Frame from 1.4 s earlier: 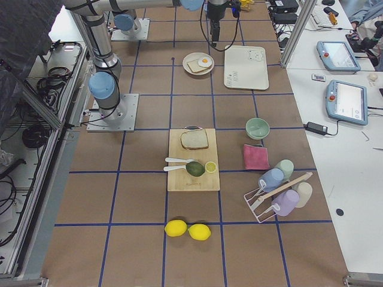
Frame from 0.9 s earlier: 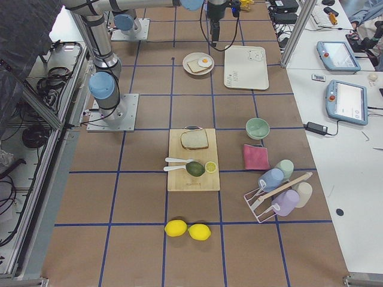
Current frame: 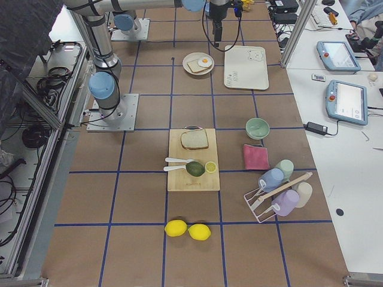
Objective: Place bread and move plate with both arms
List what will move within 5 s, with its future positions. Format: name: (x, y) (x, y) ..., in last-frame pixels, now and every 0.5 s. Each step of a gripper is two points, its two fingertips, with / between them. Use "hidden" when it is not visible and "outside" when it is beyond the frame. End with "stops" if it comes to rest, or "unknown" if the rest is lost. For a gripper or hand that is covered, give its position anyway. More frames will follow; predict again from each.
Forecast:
white bread slice with crust: (194, 140) (194, 140) (194, 140) (194, 140) (194, 140) (194, 140) (194, 140) (194, 140) (194, 140) (198, 137) (204, 134)
robot's right gripper: (215, 35)/(216, 47) (217, 34)/(218, 45) (215, 34)/(215, 46) (211, 54)/(212, 65) (205, 90)/(207, 101) (198, 117)/(201, 126) (190, 126)/(192, 132) (190, 129)/(193, 134) (191, 131)/(194, 136) (191, 134)/(192, 135) (193, 134)/(193, 135)

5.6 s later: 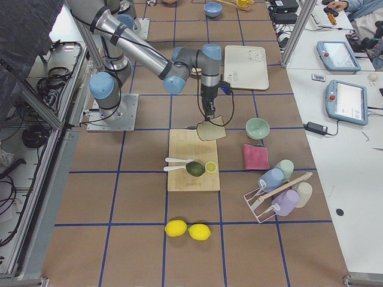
white bread slice with crust: (211, 129) (209, 105) (207, 81) (205, 60) (201, 60) stops
robot's left gripper: outside outside outside outside outside outside outside outside outside outside/(196, 6) (197, 10)/(199, 17)
robot's right gripper: (208, 121)/(208, 121) (222, 91)/(222, 91) (214, 62)/(214, 62) (200, 51)/(200, 51) (196, 51)/(197, 52) (197, 53)/(197, 53) (200, 43)/(200, 48) (204, 40)/(205, 50) (207, 34)/(208, 45) (212, 35)/(213, 46) (215, 32)/(217, 44)

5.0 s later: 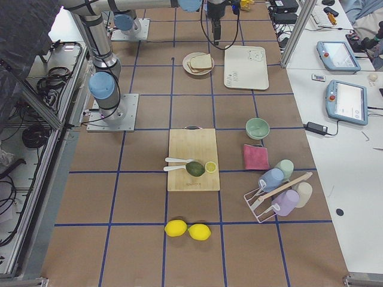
white bread slice with crust: (201, 62) (201, 62) (201, 62) (201, 62) (201, 62) (202, 62) (207, 58) (215, 53) (226, 50) (236, 53) (246, 57)
round cream plate: (198, 63) (198, 63) (198, 63) (198, 63) (198, 64) (199, 63) (203, 58) (212, 53) (223, 50) (233, 54) (243, 58)
tan bread slice: (197, 65) (197, 65) (197, 65) (197, 65) (197, 65) (198, 65) (202, 60) (211, 55) (222, 52) (232, 56) (242, 59)
robot's left gripper: (197, 11)/(199, 18) (198, 26)/(202, 33) (197, 38)/(201, 46) (195, 48)/(199, 54) (193, 54)/(196, 58) (195, 56)/(195, 56) (199, 48)/(199, 48) (206, 40)/(206, 41) (222, 38)/(222, 38) (235, 42)/(235, 43) (240, 46)/(240, 46)

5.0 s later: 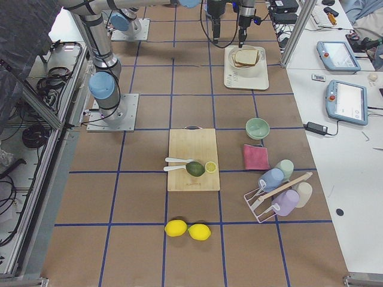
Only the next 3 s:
robot's left gripper: (240, 46)/(240, 47) (240, 46)/(241, 48) (242, 29)/(245, 33) (234, 2)/(236, 9) outside outside outside

